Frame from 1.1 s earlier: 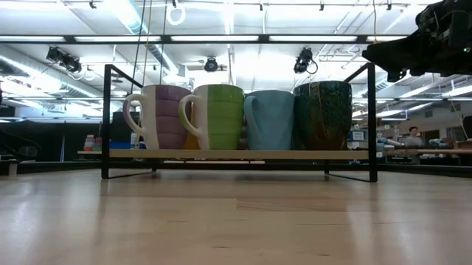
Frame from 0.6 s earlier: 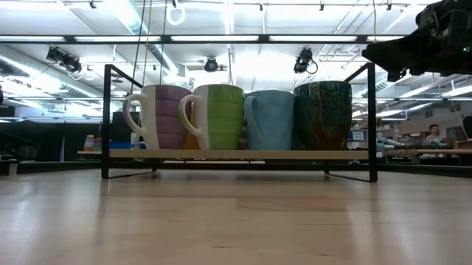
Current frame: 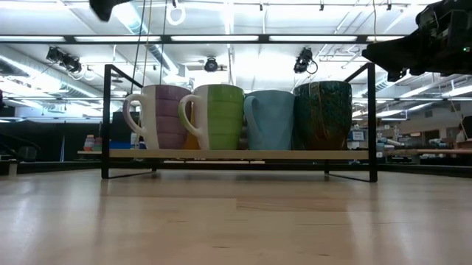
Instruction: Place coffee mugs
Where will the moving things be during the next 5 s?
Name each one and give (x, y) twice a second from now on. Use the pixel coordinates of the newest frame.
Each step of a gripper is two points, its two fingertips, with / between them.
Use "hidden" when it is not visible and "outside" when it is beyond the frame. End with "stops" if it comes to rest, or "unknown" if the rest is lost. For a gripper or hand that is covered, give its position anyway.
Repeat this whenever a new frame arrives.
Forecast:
robot's left gripper: outside (122, 21)/outside (117, 44)/(103, 25) (120, 59)/(107, 42) (124, 64)/(110, 50) (124, 66)/(110, 52) (125, 62)/(111, 48) stops

